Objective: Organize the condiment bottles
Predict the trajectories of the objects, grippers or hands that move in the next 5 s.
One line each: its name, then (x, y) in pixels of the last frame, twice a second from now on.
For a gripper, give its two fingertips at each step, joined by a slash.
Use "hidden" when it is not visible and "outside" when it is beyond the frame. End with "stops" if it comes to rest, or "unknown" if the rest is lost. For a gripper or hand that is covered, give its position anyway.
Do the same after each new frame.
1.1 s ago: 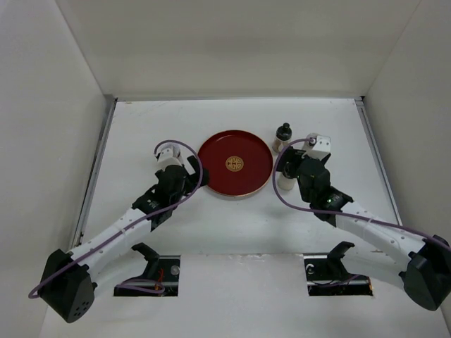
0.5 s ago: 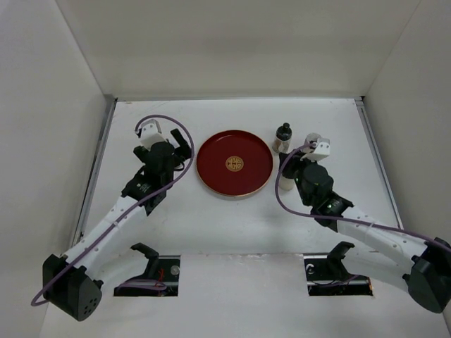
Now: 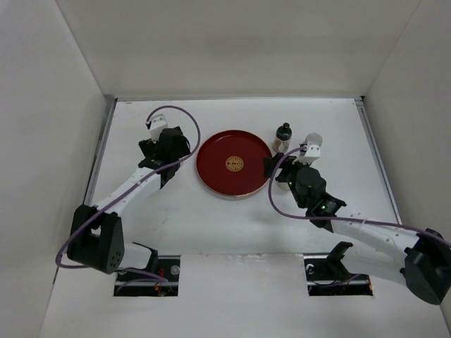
white bottle with black cap: (287, 175) (287, 175) (287, 175) (287, 175) (287, 175) (287, 175) (287, 175) hidden (240, 137) stops
robot's left gripper: (156, 155)/(179, 146) (164, 150)/(180, 144) (163, 147)/(178, 141) (198, 132)/(215, 128) (205, 143)/(221, 142) (196, 144)/(220, 140) (207, 181)/(217, 180) (197, 182)/(207, 180) (195, 184)/(205, 183) stops
robot's right gripper: (264, 157)/(285, 158) (261, 160)/(282, 160) (260, 161)/(281, 161) (266, 156)/(287, 158) (273, 159)/(295, 162) (287, 167)/(311, 172) (282, 164)/(305, 167) (284, 166)/(300, 168) (245, 127)/(261, 128) (227, 127)/(248, 127) (268, 111)/(291, 116)

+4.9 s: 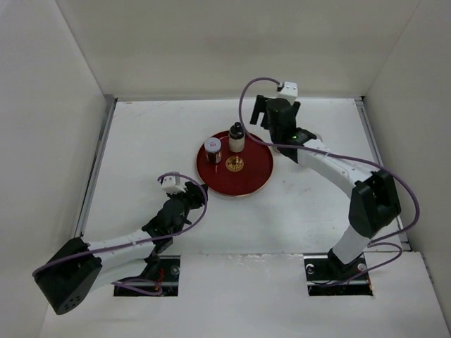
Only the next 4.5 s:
tan spice bottle with black cap: (283, 138) (283, 138) hidden (251, 142) (256, 150) stops
tall white shaker with blue label: (309, 149) (309, 149) (309, 149) (309, 149) (309, 149) (309, 149) (296, 153) (263, 163) (242, 166) (237, 166)
robot's left gripper: (195, 185)/(206, 184) (195, 187)/(206, 185) (194, 187)/(206, 186) (192, 187)/(206, 185) (192, 187)/(206, 184) (193, 188)/(207, 185) (193, 188)/(207, 185) (184, 185)/(205, 178) (172, 192)/(192, 181) (169, 195)/(190, 184)
robot's right gripper: (257, 111)/(280, 115) (271, 130)/(293, 133) (276, 130)/(292, 132) (247, 135)/(264, 134) (251, 142)/(274, 142) (305, 131)/(328, 139) (306, 144)/(321, 149) (264, 157)/(281, 156) (228, 164)/(244, 160) (233, 148)/(257, 143)

